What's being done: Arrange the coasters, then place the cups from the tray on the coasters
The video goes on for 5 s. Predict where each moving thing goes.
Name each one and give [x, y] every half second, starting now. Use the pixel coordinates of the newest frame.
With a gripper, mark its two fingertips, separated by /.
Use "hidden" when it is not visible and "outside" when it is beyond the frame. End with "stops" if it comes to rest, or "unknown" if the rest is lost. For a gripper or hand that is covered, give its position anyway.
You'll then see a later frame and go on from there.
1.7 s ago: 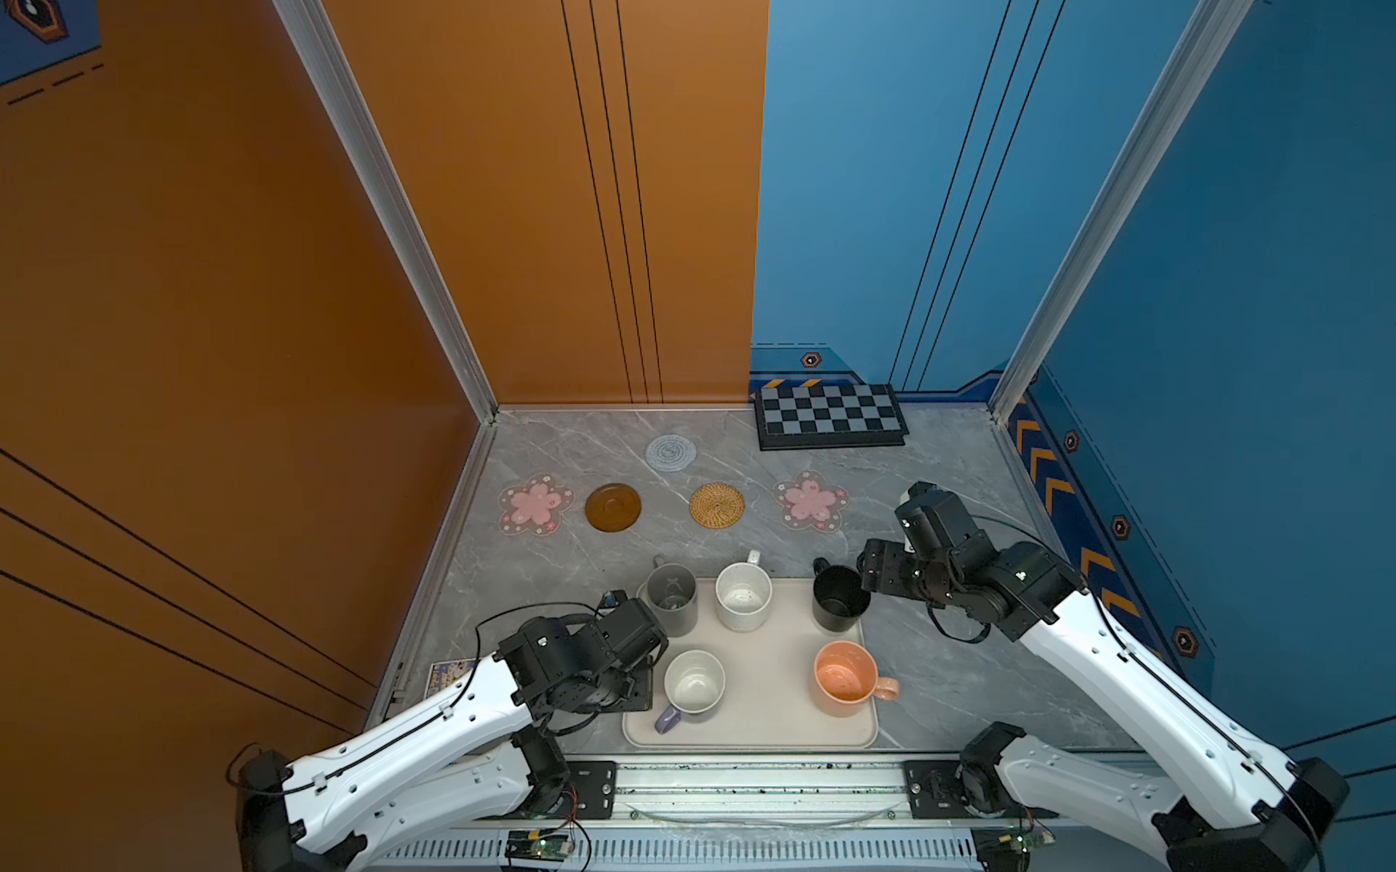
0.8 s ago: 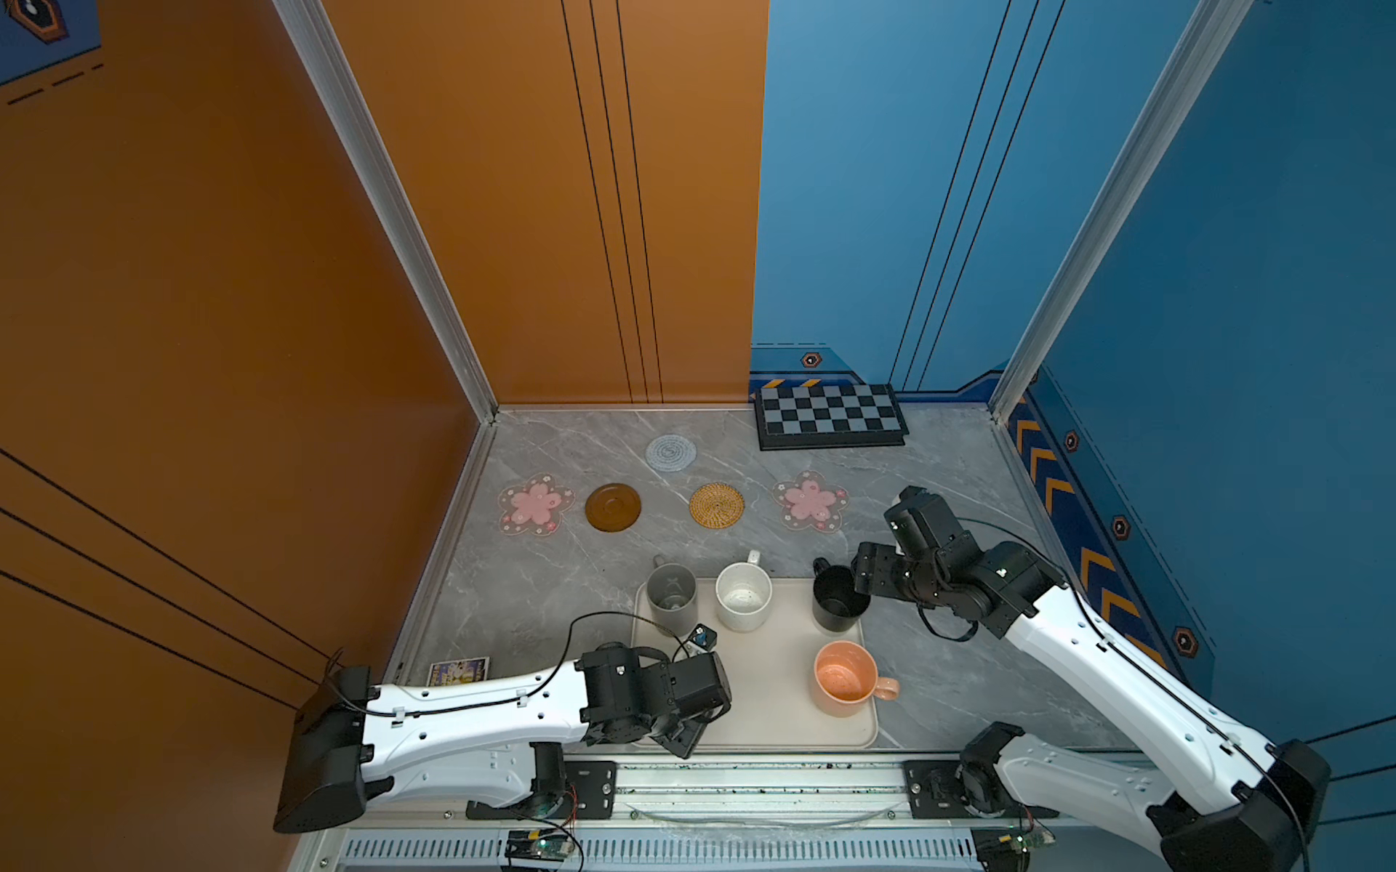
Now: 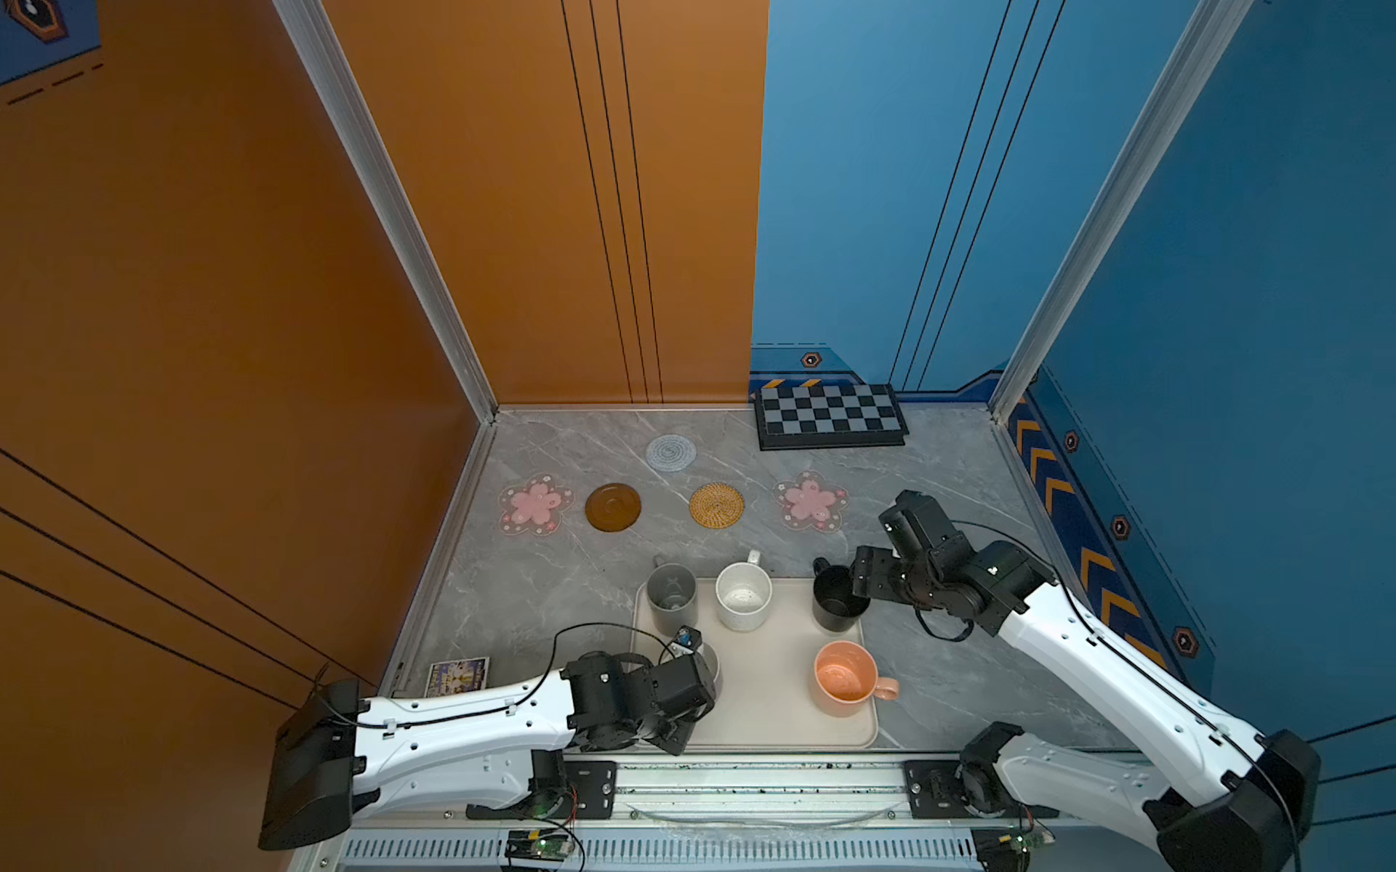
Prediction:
white mug with lavender handle: [694, 685] [694, 678] [697, 668] [717, 638] [729, 596] [710, 520] [676, 458] [667, 440] stops
robot's left gripper: [675, 715]/[682, 718] [674, 712]/[682, 715] [676, 706]/[684, 710] [702, 683]/[710, 688] [709, 640]/[717, 645] [691, 557]/[699, 560] [660, 499]/[668, 501] [662, 465]/[669, 465] [663, 459]/[670, 459] stops
robot's right gripper: [852, 571]/[900, 579] [851, 569]/[899, 577] [853, 568]/[902, 576] [858, 565]/[906, 573] [858, 557]/[905, 565] [871, 555]/[918, 564] [878, 525]/[925, 536] [873, 503]/[920, 515] [870, 495]/[915, 508] [862, 498]/[907, 511] [860, 498]/[903, 511]

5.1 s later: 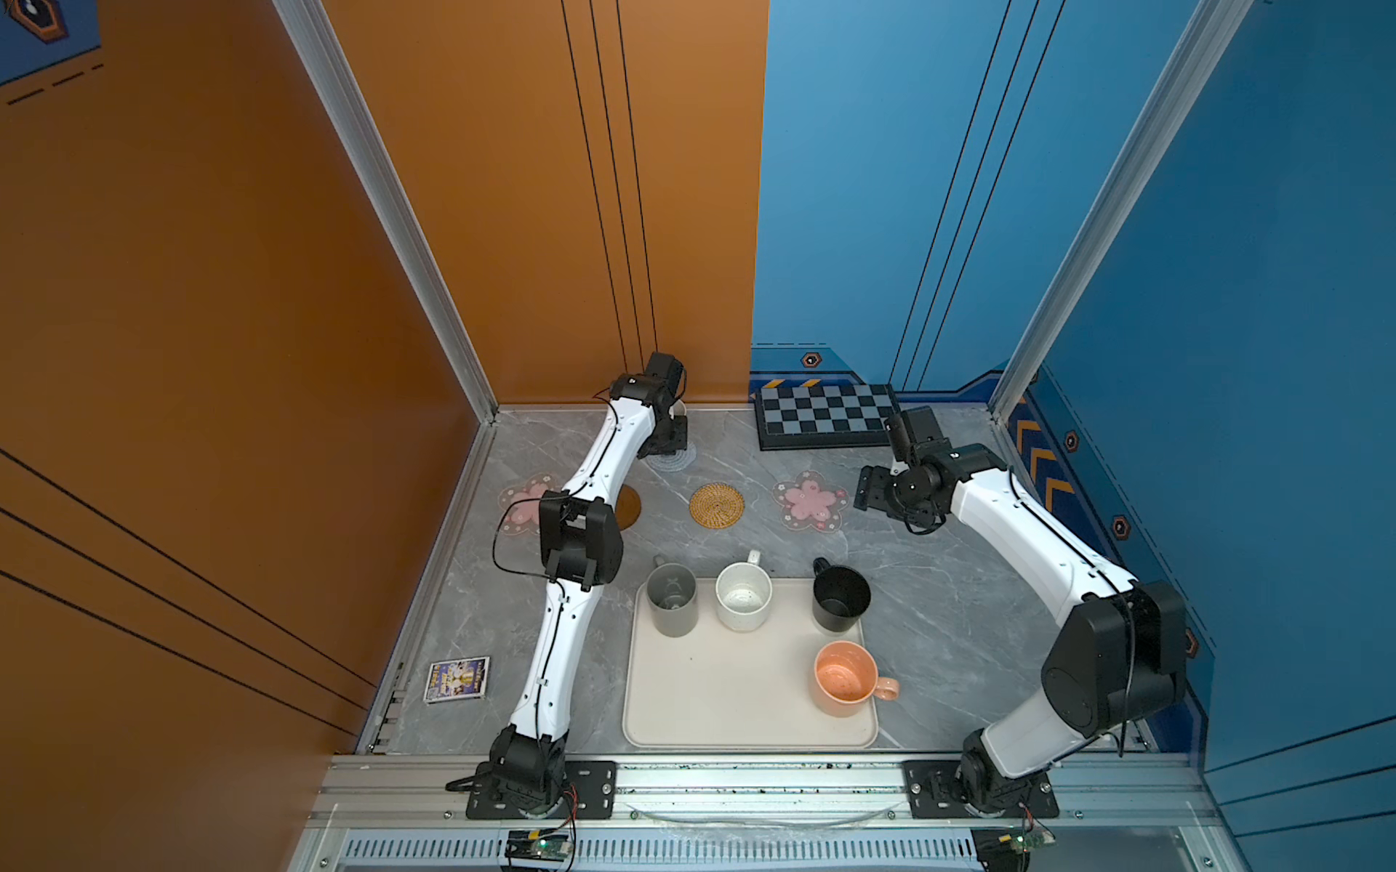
robot's left gripper: [663, 449]/[669, 449] [663, 454]/[670, 454] [664, 459]/[670, 459] [654, 457]/[682, 456] [639, 449]/[686, 450] [641, 414]/[695, 426] [592, 432]/[657, 437] [633, 495]/[698, 502] [610, 508]/[676, 515] [563, 505]/[630, 500] [519, 538]/[583, 525]
robot's right gripper: [859, 498]/[901, 511] [858, 498]/[901, 511] [855, 503]/[897, 515] [851, 504]/[894, 516] [854, 500]/[896, 512] [860, 502]/[903, 515] [844, 508]/[889, 520] [833, 532]/[879, 542] [830, 534]/[877, 544] [832, 538]/[879, 546] [840, 560]/[889, 566]

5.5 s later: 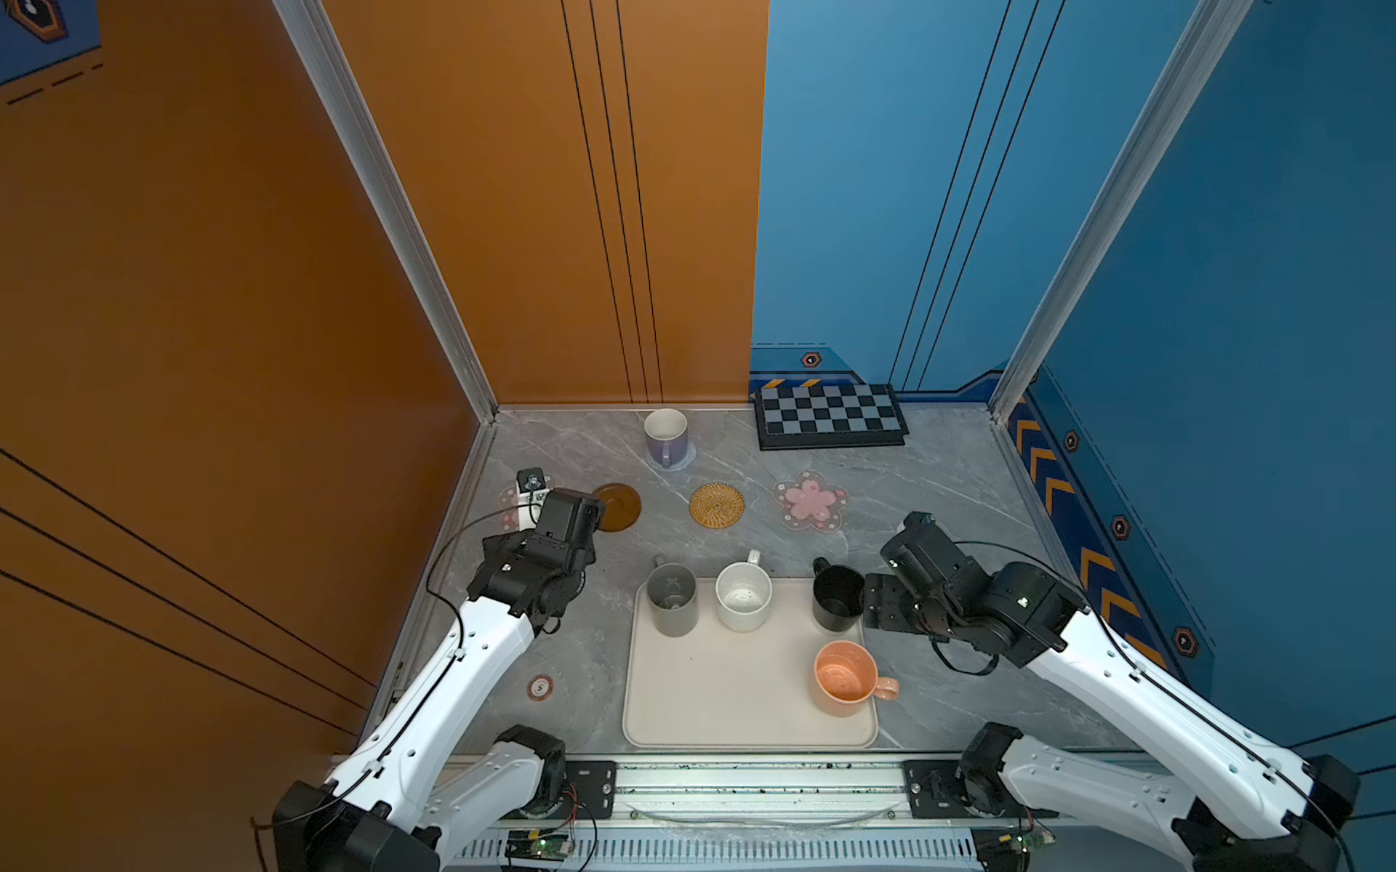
robot's right gripper: [862, 599]/[913, 605] [881, 647]/[934, 651] [886, 658]/[940, 663] [865, 590]/[916, 602] [830, 540]/[873, 549] [823, 547]/[864, 552] [847, 575]/[889, 579] [866, 585]/[909, 592] [883, 614]/[929, 623] [856, 563]/[899, 570] [798, 562]/[836, 557]

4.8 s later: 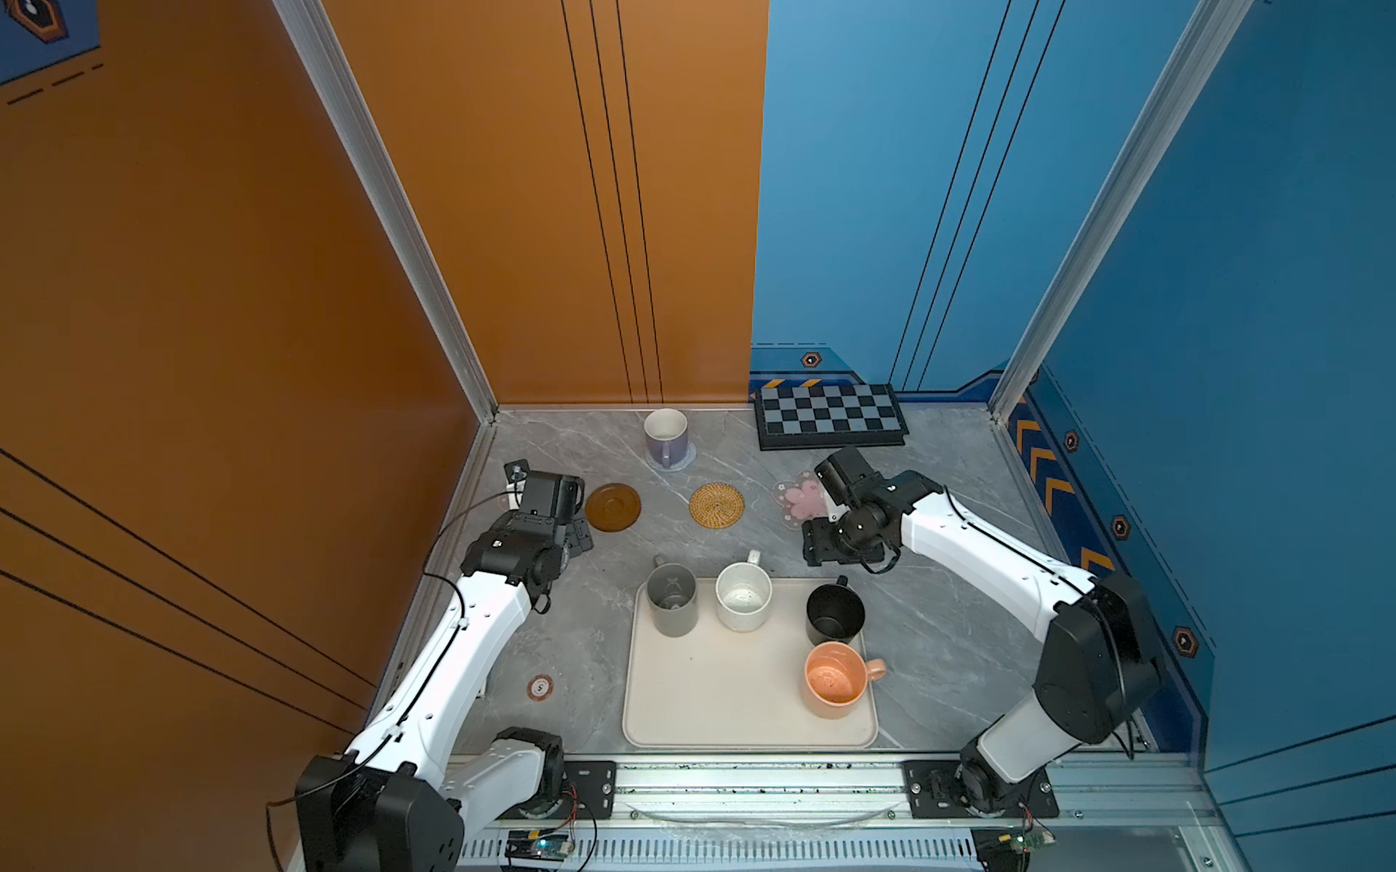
black mug: [835, 615] [839, 616] [844, 620] [846, 623] [845, 623] [844, 623] [844, 623] [838, 623] [823, 622] [807, 623] [792, 623]
robot's left gripper: [506, 544]/[567, 525] [507, 547]/[567, 528] [503, 551]/[563, 532] [505, 550]/[565, 531] [521, 520]/[583, 504] [534, 517]/[598, 507] [537, 524]/[603, 516] stops
robot's right gripper: [806, 555]/[846, 553] [809, 583]/[843, 575] [843, 588]/[875, 582] [866, 595]/[894, 593] [878, 611]/[906, 613] [892, 607]/[926, 612] [897, 626]/[935, 632] [878, 642]/[920, 641] [857, 635]/[898, 630] [832, 634]/[868, 620] [824, 638]/[850, 610]

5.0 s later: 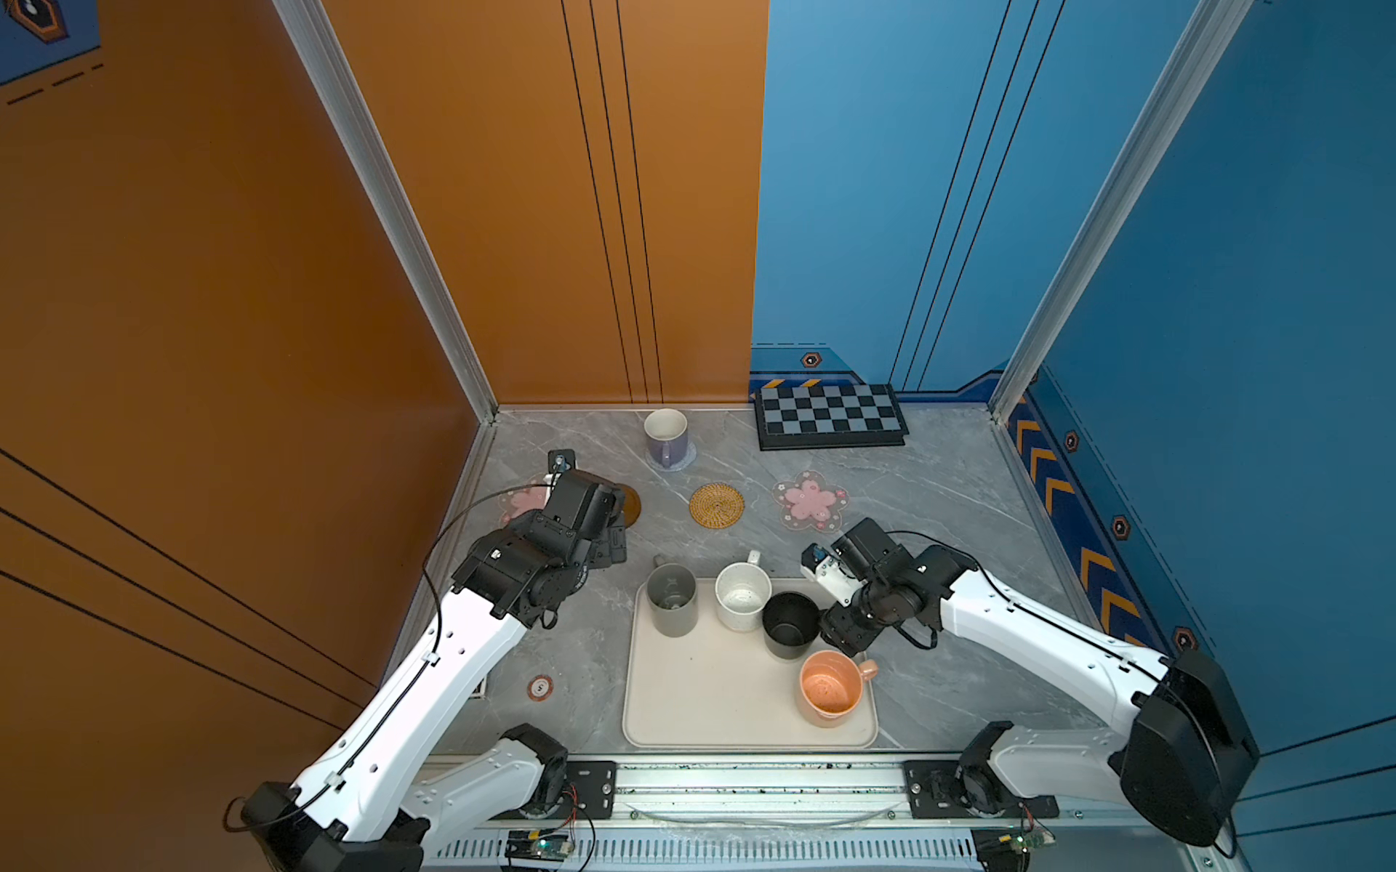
black mug: [792, 623] [787, 623] [785, 623] [779, 628] [779, 621] [791, 610] [816, 586] [834, 540] [828, 500] [820, 475] [818, 473]
robot's right gripper: [824, 638]/[850, 610] [815, 640]/[831, 609] [812, 640]/[824, 609] [808, 641]/[816, 619] [807, 643]/[810, 631] [817, 641]/[820, 633] [840, 615]/[844, 609] [852, 568]/[858, 564] [844, 522]/[851, 519] [829, 501]/[836, 499] [823, 498]/[829, 497]

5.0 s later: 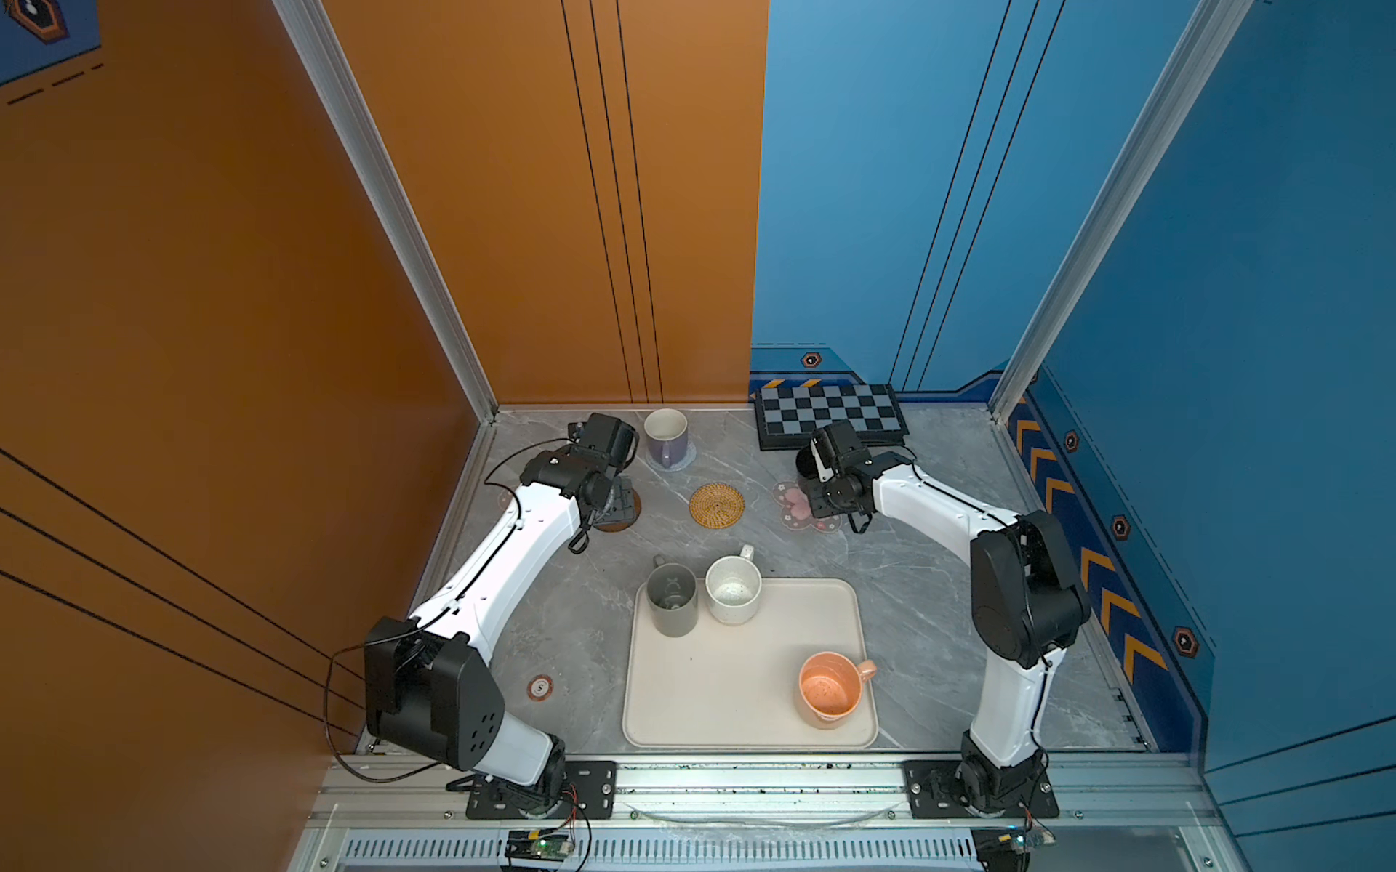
robot's left gripper: [553, 510]/[612, 504] [556, 506]/[614, 499] [558, 507]/[616, 500] [560, 506]/[618, 499] [562, 505]/[620, 498] [570, 498]/[630, 493] [626, 503]/[687, 509] [668, 543]/[729, 559] [689, 575]/[751, 599] [728, 594]/[788, 625] [815, 614]/[865, 663]
robot's right gripper: [823, 498]/[829, 497] [820, 499]/[827, 498] [819, 503]/[826, 502] [820, 508]/[827, 508] [813, 509]/[835, 507] [827, 494]/[850, 491] [848, 505]/[874, 501] [877, 542]/[904, 539] [883, 578]/[911, 574] [888, 593]/[917, 591] [952, 590]/[987, 604]

